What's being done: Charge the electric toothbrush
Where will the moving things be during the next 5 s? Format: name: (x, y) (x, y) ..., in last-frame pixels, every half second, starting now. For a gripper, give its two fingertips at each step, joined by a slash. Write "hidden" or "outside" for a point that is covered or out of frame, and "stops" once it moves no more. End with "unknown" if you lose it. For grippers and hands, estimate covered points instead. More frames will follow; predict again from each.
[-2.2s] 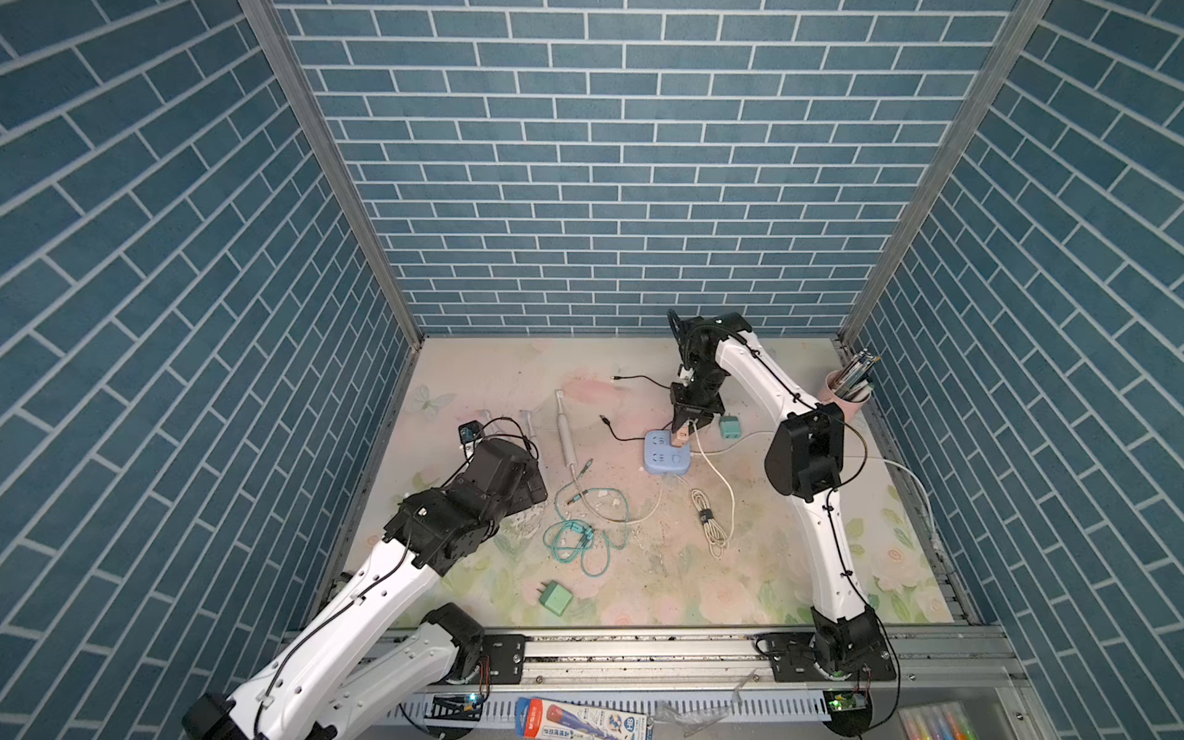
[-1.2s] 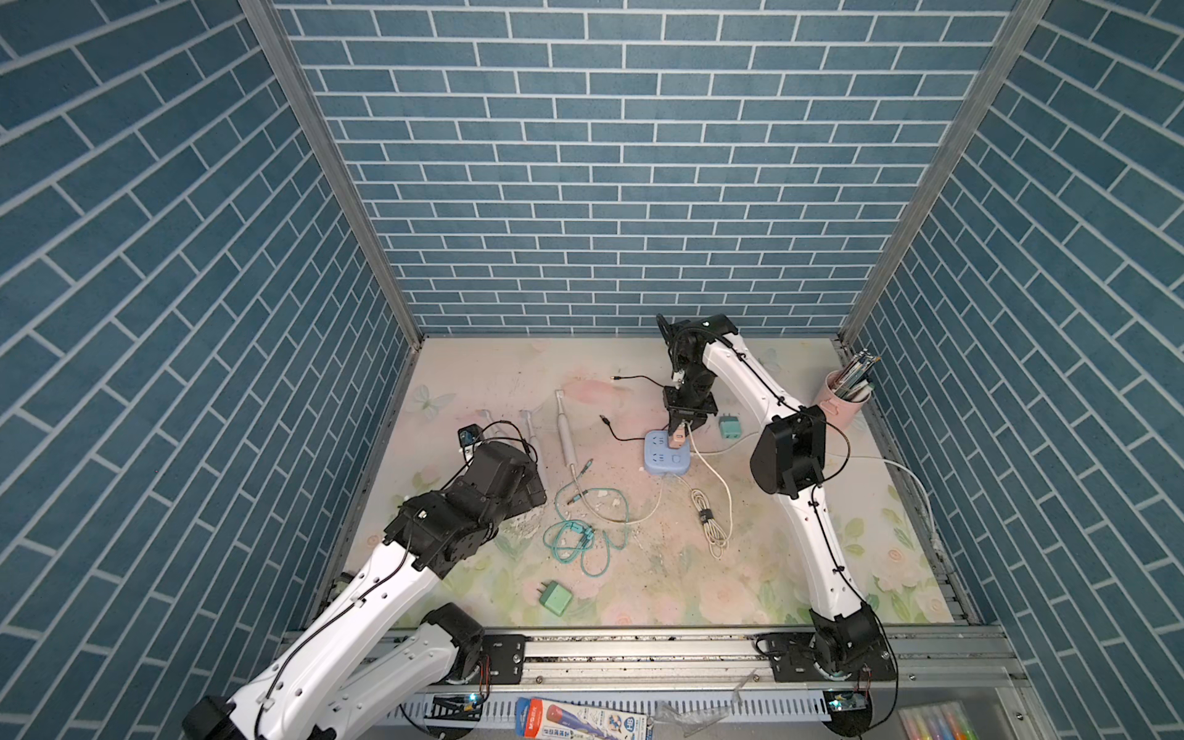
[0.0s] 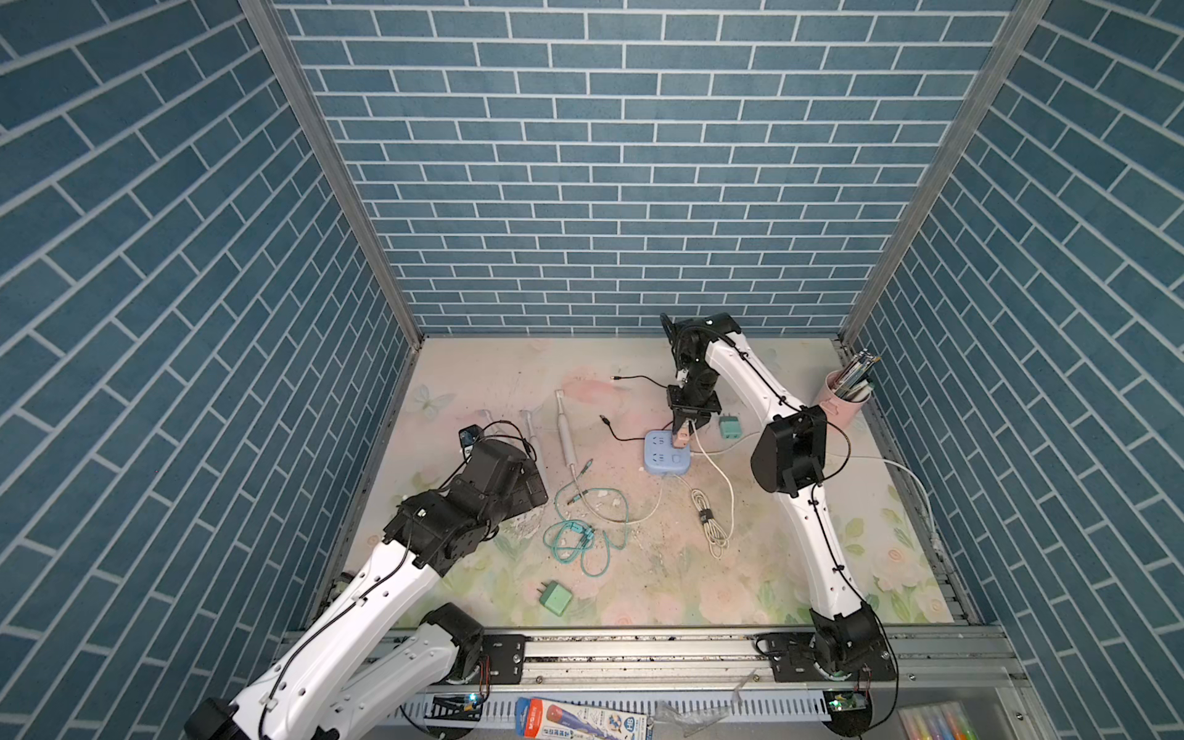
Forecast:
robot's left gripper: (486, 496)/(537, 477) (486, 497)/(536, 477) (485, 498)/(535, 478) (484, 498)/(533, 477) (484, 500)/(533, 479) (484, 501)/(533, 480) (483, 501)/(533, 480) (483, 501)/(532, 480) (483, 502)/(532, 480) (478, 500)/(527, 476) (471, 504)/(510, 469)
robot's right gripper: (676, 433)/(687, 434) (673, 429)/(683, 430) (673, 428)/(683, 428) (677, 426)/(687, 426) (675, 420)/(685, 421) (675, 429)/(686, 429) (676, 433)/(687, 434) (675, 436)/(686, 436) (675, 439)/(689, 439) (670, 407)/(692, 405) (610, 402)/(626, 395)

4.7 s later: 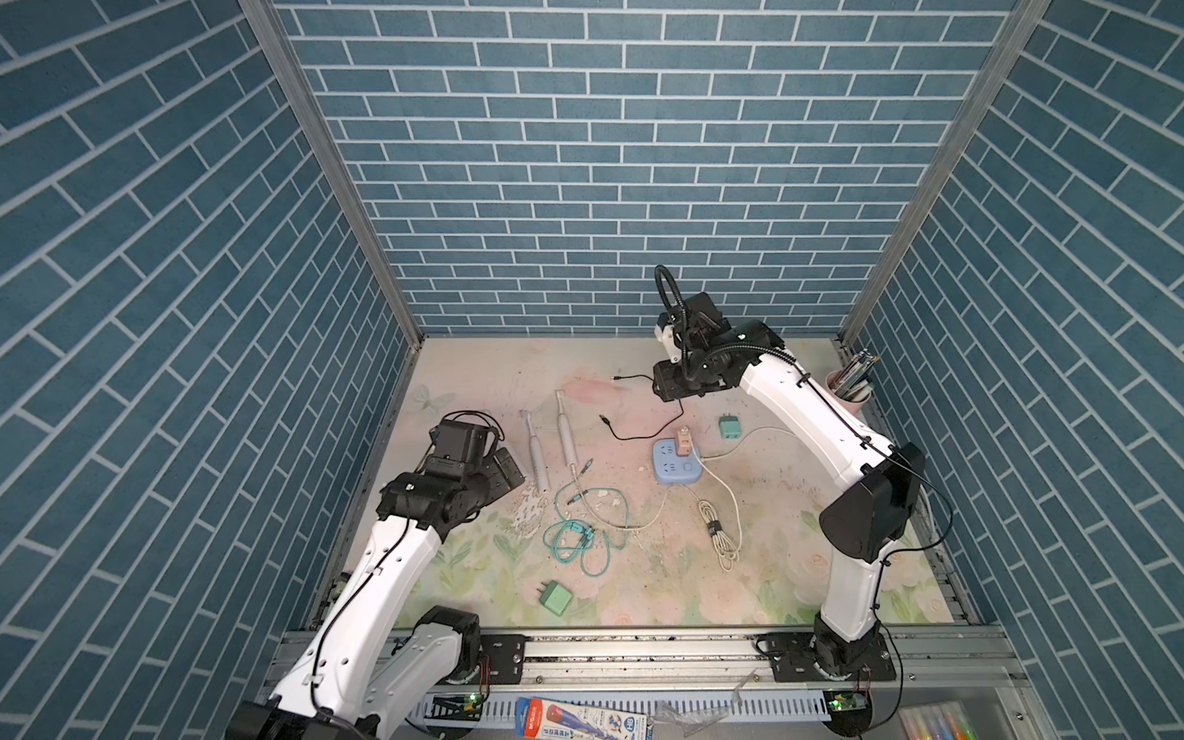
black charging cable: (651, 411) (651, 411) (651, 411) (651, 413) (651, 419) (641, 433) (628, 448) (625, 455) stops
robot's left gripper: (468, 499)/(513, 469) (477, 503)/(515, 469) (477, 505)/(515, 470) (477, 507)/(515, 472) (479, 509)/(515, 472) (500, 493)/(536, 461) (522, 479)/(554, 454) (527, 458)/(554, 442) (530, 462)/(553, 449) (531, 466)/(545, 457) (535, 474)/(544, 468)
robot's right gripper: (654, 390)/(674, 385) (605, 420)/(619, 413) (606, 420)/(619, 413) (602, 424)/(612, 419) (608, 427)/(609, 426) (594, 434)/(596, 432) (602, 476)/(604, 475) (604, 491)/(606, 489) (605, 495)/(606, 494) (601, 500)/(603, 498) (598, 503)/(599, 502)

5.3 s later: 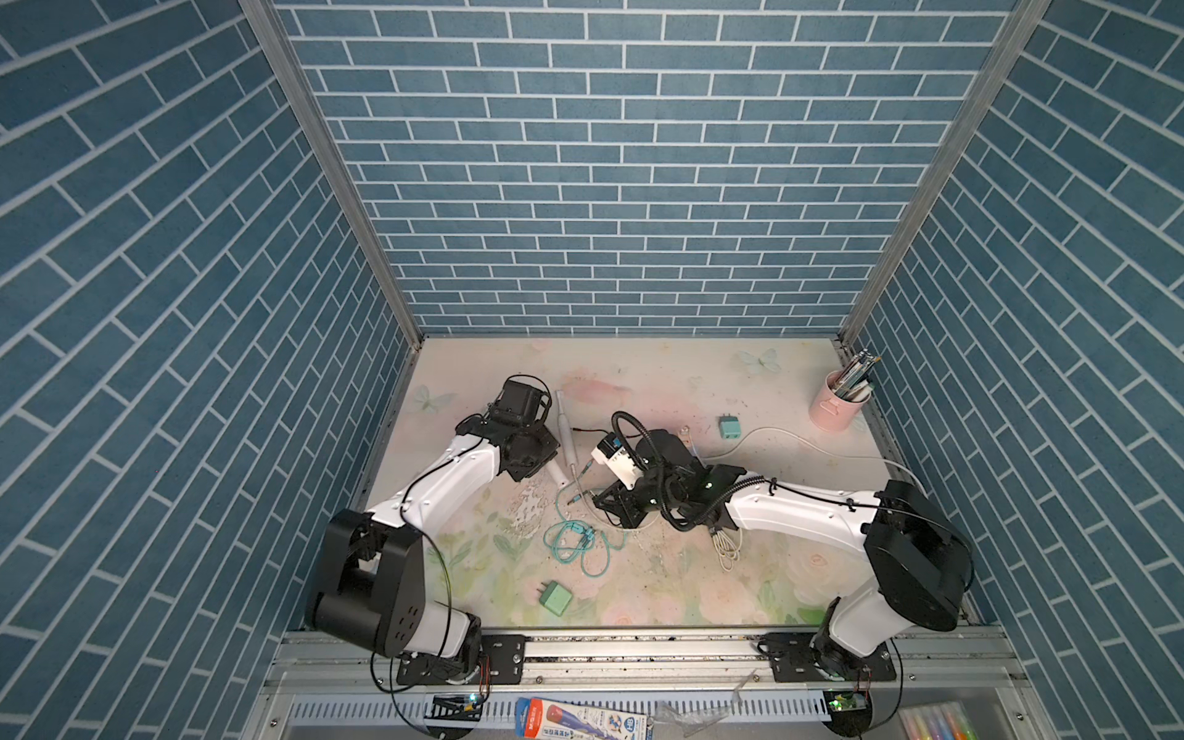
green charger plug: (555, 596) (555, 596) (555, 596) (555, 596) (555, 596) (555, 596) (555, 596) (555, 596) (558, 592) (562, 566) (566, 539)
white electric toothbrush: (542, 453) (538, 462) (522, 503) (519, 512) stops
robot's left gripper: (542, 459)/(551, 451) (538, 468)/(547, 460) (519, 508)/(529, 501) (512, 528)/(522, 522) (502, 539)/(542, 514) (503, 615)/(544, 573) (519, 618)/(557, 574) (535, 621)/(562, 582) (549, 609)/(563, 588) (542, 582)/(555, 560) (555, 531)/(567, 511)
robot's right gripper: (596, 504)/(597, 502) (602, 503)/(604, 502) (596, 528)/(597, 526) (598, 533)/(600, 531) (603, 532)/(604, 530) (607, 529)/(609, 527) (614, 534)/(616, 532) stops

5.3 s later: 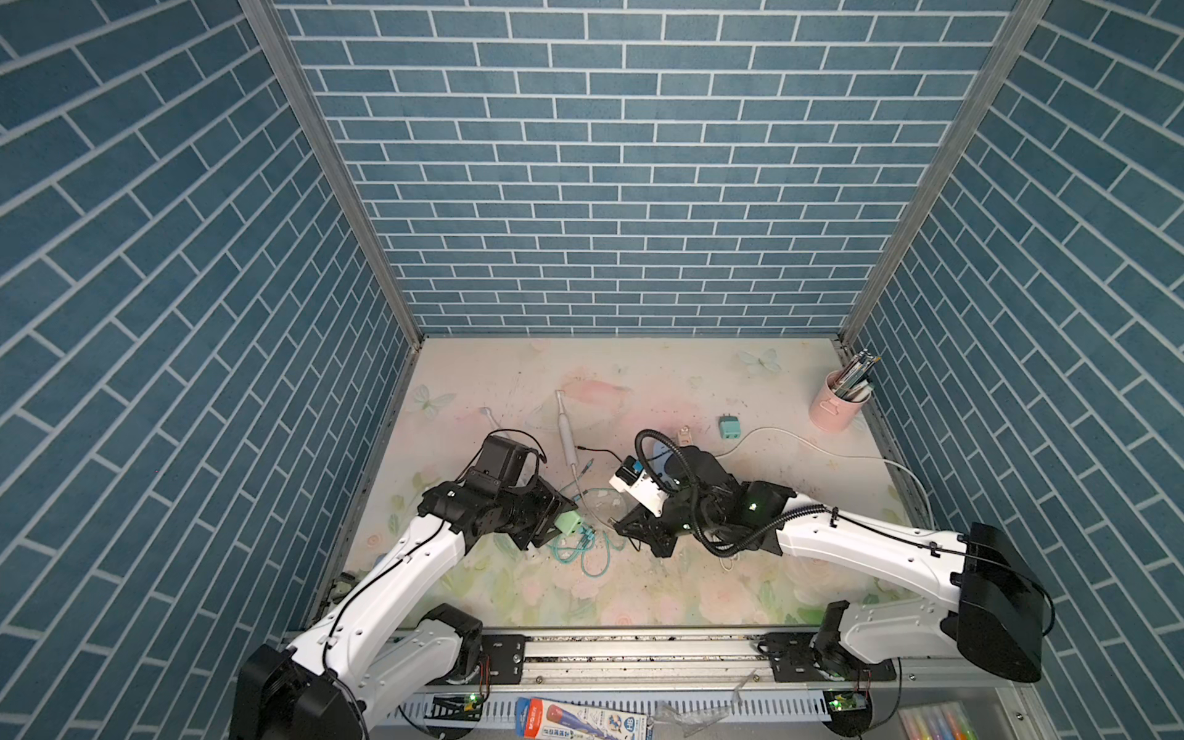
green charger plug: (568, 524) (579, 500) (587, 476) (594, 451) (599, 453) (604, 455) stops
robot's left gripper: (564, 526)/(576, 506) (573, 509)/(583, 491) (587, 460)/(591, 448) (593, 446)/(592, 438) (603, 449)/(601, 443) (604, 451)/(603, 445) (604, 452)/(602, 447) (604, 450)/(602, 446) (601, 450)/(600, 447) (603, 451)/(602, 448) (602, 458)/(603, 457)
robot's right gripper: (618, 531)/(619, 529) (606, 525)/(607, 523) (614, 488)/(614, 487) (612, 479)/(612, 478) (614, 478)/(614, 478) (618, 476)/(617, 475) stops

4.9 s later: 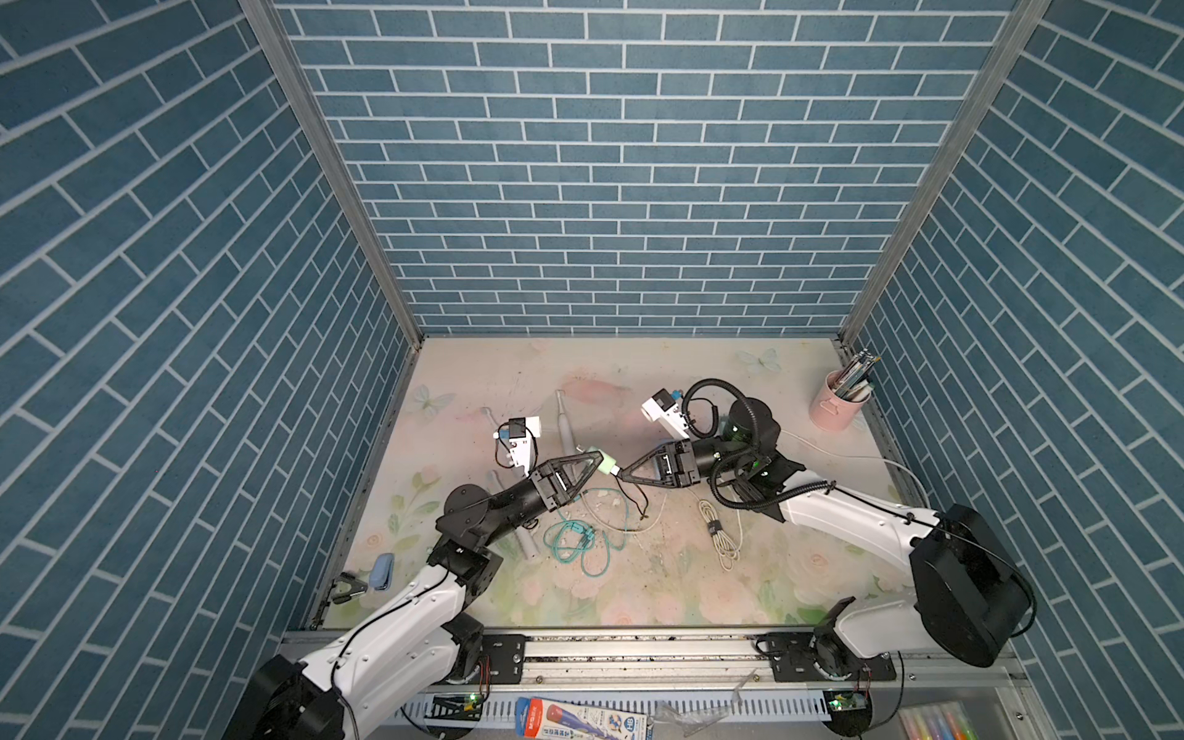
green charger plug: (607, 462) (610, 457) (608, 458) (595, 465) (582, 477) (579, 502) (578, 521) (576, 531) stops
robot's left gripper: (602, 459)/(603, 458) (606, 453)/(606, 451) (603, 454)/(605, 450) (570, 449)/(571, 438) (577, 488)/(583, 470) (575, 508)/(585, 487) (575, 527)/(585, 506) (575, 543)/(583, 520) stops
robot's right gripper: (624, 473)/(623, 473) (625, 469)/(624, 469) (626, 466)/(626, 466) (628, 482)/(628, 482) (633, 491)/(635, 489) (622, 506)/(623, 503) (609, 515)/(610, 512) (604, 522)/(605, 519) (604, 529)/(605, 527) (602, 538)/(603, 535) (600, 542)/(601, 539)

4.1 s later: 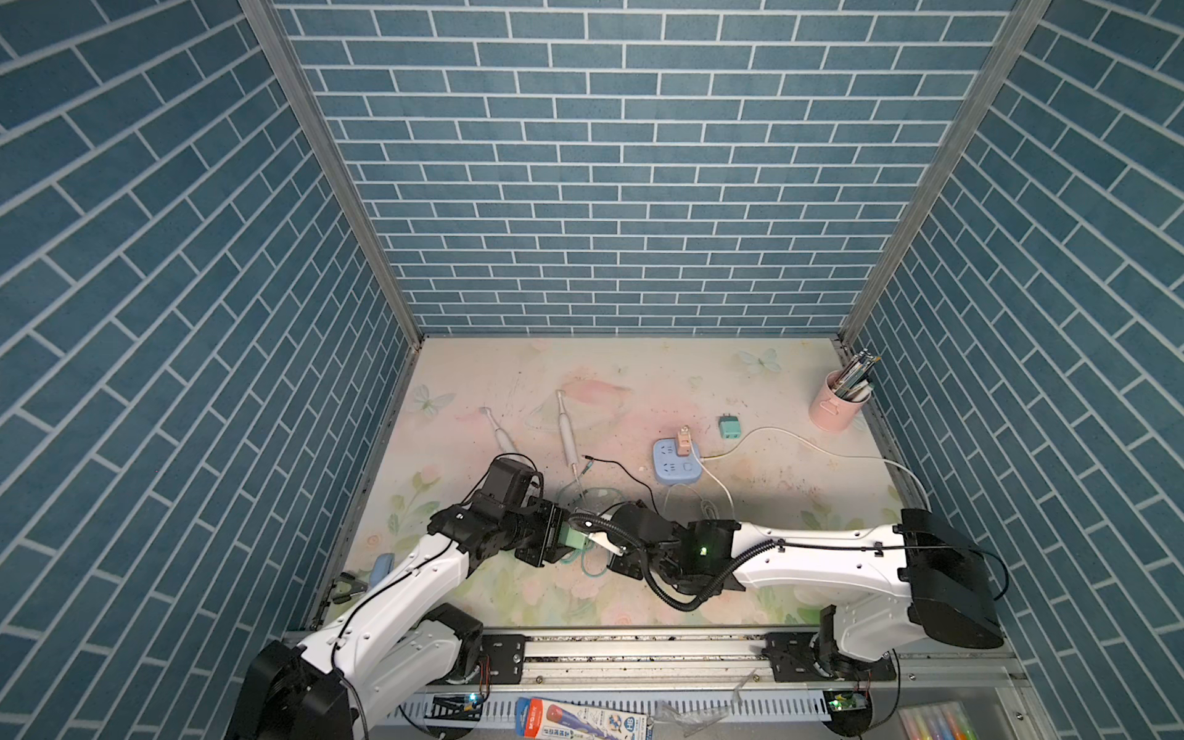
green charger plug: (574, 538) (573, 538) (572, 538) (572, 538) (572, 538) (575, 535) (584, 522) (596, 505) (605, 490) (607, 481) (611, 474)
robot's left gripper: (574, 546)/(580, 522) (574, 547)/(579, 523) (574, 547)/(580, 524) (574, 547)/(580, 523) (575, 544)/(581, 521) (578, 542)/(585, 519) (583, 539)/(590, 516) (596, 521)/(602, 499) (608, 496)/(612, 475) (610, 490)/(612, 469) (611, 484)/(612, 463)
robot's right gripper: (604, 531)/(605, 528) (602, 540)/(603, 537) (600, 542)/(601, 539) (599, 541)/(600, 538) (599, 538)/(599, 535) (598, 534)/(599, 532) (602, 534)/(605, 524) (634, 481)/(665, 457) (623, 483)/(644, 469) (612, 482)/(622, 475) (611, 483)/(617, 479)

